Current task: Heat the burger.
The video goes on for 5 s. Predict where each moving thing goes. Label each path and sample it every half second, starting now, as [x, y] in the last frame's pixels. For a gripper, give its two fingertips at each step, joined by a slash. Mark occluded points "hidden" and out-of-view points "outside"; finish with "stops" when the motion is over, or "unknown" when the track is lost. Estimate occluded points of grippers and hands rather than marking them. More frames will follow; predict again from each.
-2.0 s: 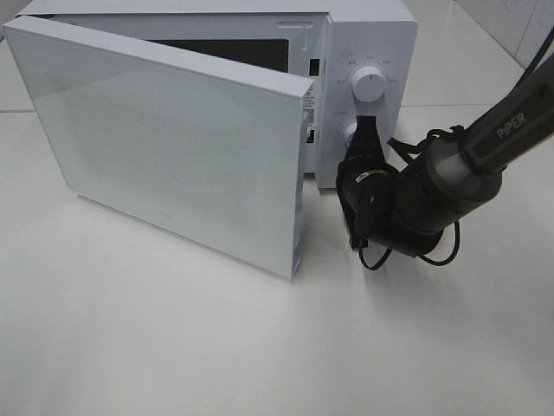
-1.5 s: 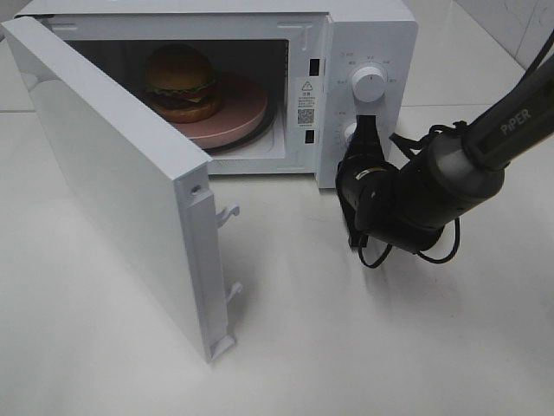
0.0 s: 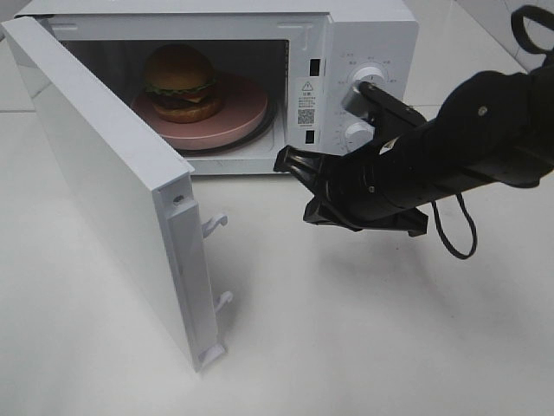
right gripper: [305, 215]/[309, 219] [303, 214]/[316, 224] [313, 198]/[322, 216] [323, 181]/[328, 208] [323, 165]/[325, 199] [285, 150]/[286, 187] [253, 137]/[254, 175] [232, 130]/[234, 168] [221, 131]/[223, 168] [221, 139]/[223, 160] [222, 144]/[224, 153]

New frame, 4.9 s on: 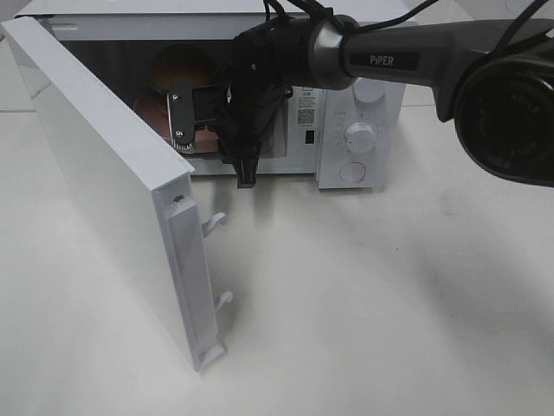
pink plate: [201, 113] [214, 108] [212, 120] [211, 131] [216, 145] [222, 159] [246, 171] [270, 183] [297, 193] [345, 203] [440, 201]
burger: [184, 84] [203, 81] [199, 91] [193, 102] [198, 116] [206, 132] [230, 137] [253, 142] [280, 144] [320, 149] [415, 139]
right gripper: [221, 146]/[222, 154] [228, 140]/[229, 148] [232, 150]/[233, 159] [242, 156]/[242, 166] [256, 166]/[254, 175] [270, 176]/[268, 185] [301, 190]/[299, 200] [332, 205]/[329, 215] [365, 218]/[362, 229] [415, 236]/[412, 247] [507, 243]/[504, 254]

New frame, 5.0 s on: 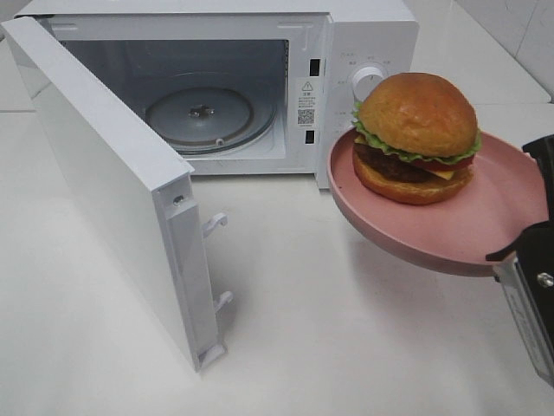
pink plate: [440, 201] [481, 207] [521, 212] [552, 217] hidden hidden hidden hidden hidden hidden hidden
right gripper: [507, 243]/[504, 254] outside outside outside outside outside outside outside [552, 327]/[552, 338] [548, 334]/[548, 344] [541, 334]/[541, 344]

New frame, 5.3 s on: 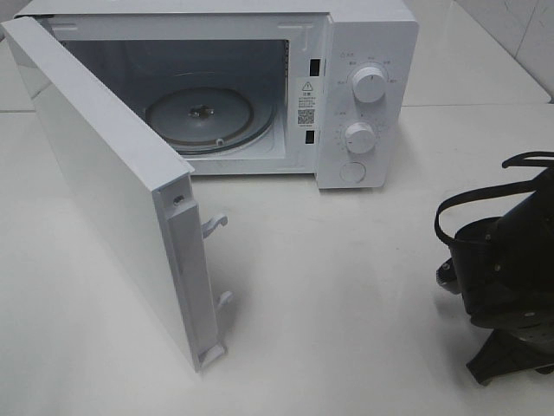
right gripper: [537, 334]/[537, 344] [539, 320]/[520, 355] [548, 309]/[526, 354] [552, 312]/[542, 365] outside outside outside outside outside outside outside

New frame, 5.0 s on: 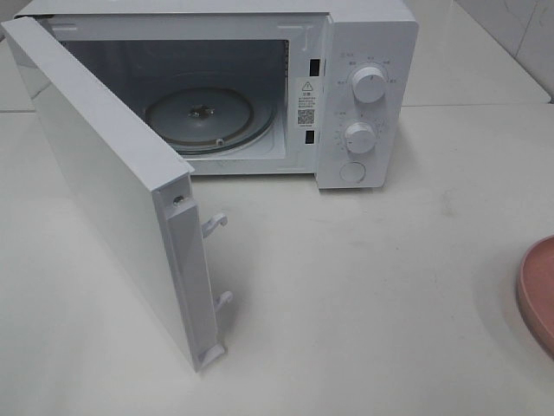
white microwave door: [114, 185] [114, 185] [114, 185] [114, 185] [114, 185] [114, 185] [114, 185] [143, 163] [169, 129] [177, 109] [177, 105]
left gripper: outside outside outside outside outside outside [63, 151]/[67, 158] [97, 137]/[101, 144] [154, 115]/[158, 121] [208, 101]/[213, 106] [246, 97]/[252, 102]

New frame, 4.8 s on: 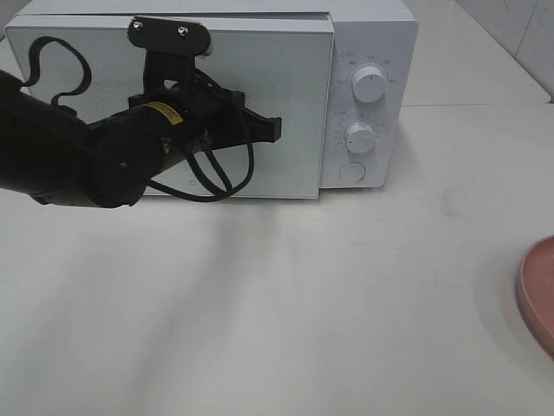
left gripper: [237, 97]/[243, 101] [259, 98]/[265, 102] [269, 152]/[276, 155] [279, 207]/[287, 208] [266, 244]/[274, 243] [161, 213]/[169, 209] [56, 182]/[64, 176] outside outside outside outside

